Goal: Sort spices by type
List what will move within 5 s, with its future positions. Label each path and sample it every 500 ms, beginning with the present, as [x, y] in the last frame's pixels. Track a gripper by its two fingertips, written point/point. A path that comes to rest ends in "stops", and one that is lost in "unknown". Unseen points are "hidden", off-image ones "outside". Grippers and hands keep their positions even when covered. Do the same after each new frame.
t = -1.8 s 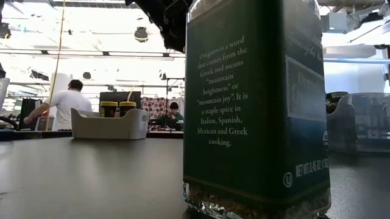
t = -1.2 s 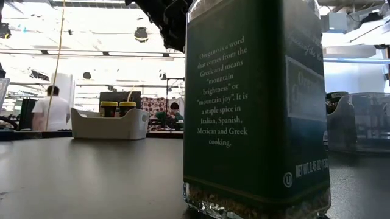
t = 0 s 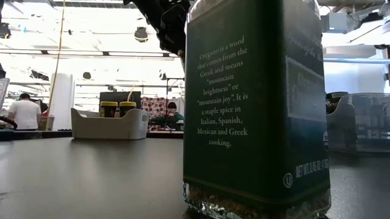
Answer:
turmeric jar with yellow lid: [191, 69] [150, 70] [110, 81] [101, 98] [97, 111] [99, 117] [100, 117] stops
robot's left gripper: [188, 58]/[190, 53] [151, 50]/[153, 45] [109, 71]/[112, 68] [97, 88]/[100, 87] [101, 99]/[103, 98] [101, 104]/[104, 104] [102, 103]/[105, 104] [103, 103]/[106, 103] [103, 103]/[107, 103] [104, 95]/[108, 93] [105, 71]/[108, 70]
robot's right gripper: [202, 81]/[204, 86] [209, 84]/[215, 92] [204, 81]/[212, 90] [201, 78]/[210, 89] stops

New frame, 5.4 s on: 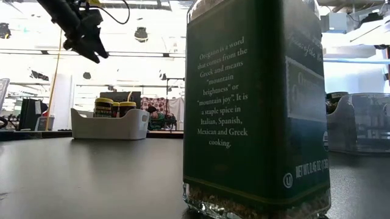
robot's left gripper: [100, 61]/[106, 57] [93, 62]/[101, 56] [97, 61]/[100, 47] [101, 62]/[92, 48] [99, 62]/[90, 47] [99, 63]/[90, 48] [91, 73]/[82, 59] stops
robot's right gripper: [192, 70]/[201, 82] [195, 75]/[206, 84] [201, 78]/[209, 87] [181, 25]/[178, 45] outside outside outside outside outside outside outside/[180, 43]

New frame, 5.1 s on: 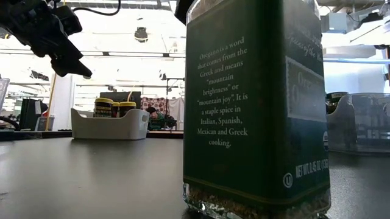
oregano jar with green label: [256, 100] [256, 100] [266, 68] [299, 35] [329, 29] [356, 64] [376, 95] [365, 105] [366, 110] [369, 114] [373, 117]
robot's left gripper: [90, 74]/[81, 60] [90, 74]/[81, 60] [89, 74]/[80, 60] [89, 74]/[80, 60] [90, 72]/[81, 58] [94, 67]/[85, 52] [95, 67]/[86, 51] [94, 67]/[87, 51] [94, 70]/[87, 55] stops
robot's right gripper: outside/[179, 53] [271, 55]/[183, 80] [259, 53]/[199, 79] outside/[269, 8] [327, 45]/[312, 54] [361, 85]/[344, 89] [375, 108]/[354, 110] [361, 118]/[346, 119] [361, 132]/[345, 131] [360, 127]/[343, 127] [353, 105]/[337, 109]

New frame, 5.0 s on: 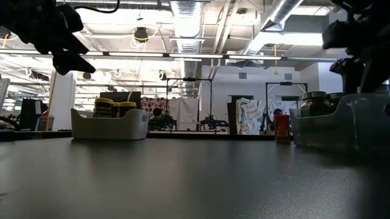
oregano jar with green label: [373, 117] [373, 117] [373, 117] [373, 117] [373, 117] [367, 118] [364, 119] stops
robot's left gripper: [94, 70]/[87, 55] [92, 72]/[85, 57] [90, 75]/[83, 60] [90, 75]/[83, 60] [90, 75]/[83, 60] [90, 75]/[83, 60] [90, 75]/[83, 60] [93, 71]/[87, 56] [103, 64]/[100, 54] [113, 65]/[108, 62] [127, 78]/[124, 75]
robot's right gripper: [353, 105]/[337, 109] [360, 85]/[347, 91] [383, 84]/[373, 89] outside/[389, 88] outside [379, 105]/[378, 105] [376, 105]/[375, 106] [381, 85]/[381, 86] [382, 83]/[383, 84] [377, 74]/[378, 74] [369, 64]/[370, 65]

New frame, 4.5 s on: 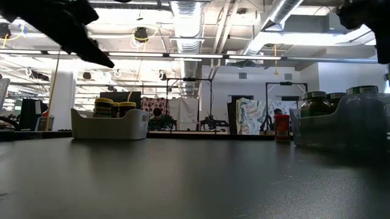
robot's left gripper: [113, 65]/[108, 62] [127, 78]/[124, 75] [138, 77]/[135, 75] [144, 70]/[141, 67] stops
robot's right gripper: [377, 74]/[378, 74] [369, 64]/[370, 65] [380, 55]/[381, 56] outside outside outside outside outside outside outside outside

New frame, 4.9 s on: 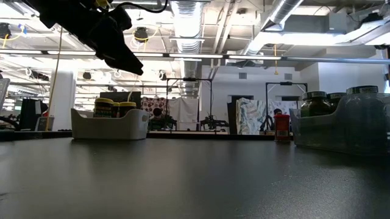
reddish-brown spice jar with yellow lid: hidden hidden hidden hidden hidden hidden hidden [306, 51] [255, 79] [204, 107] [190, 114]
robot's left gripper: [142, 72]/[141, 67] [142, 72]/[142, 67] [142, 72]/[142, 66] [142, 72]/[142, 66] [142, 72]/[142, 66] [141, 73]/[142, 67] [141, 73]/[142, 67] [143, 66]/[144, 60] [144, 56]/[148, 49] [132, 68]/[139, 60] [134, 67]/[138, 61]
robot's right gripper: outside outside outside outside outside outside outside [286, 36]/[297, 52] [223, 71]/[228, 78] [198, 99]/[201, 103] [193, 105]/[195, 108]

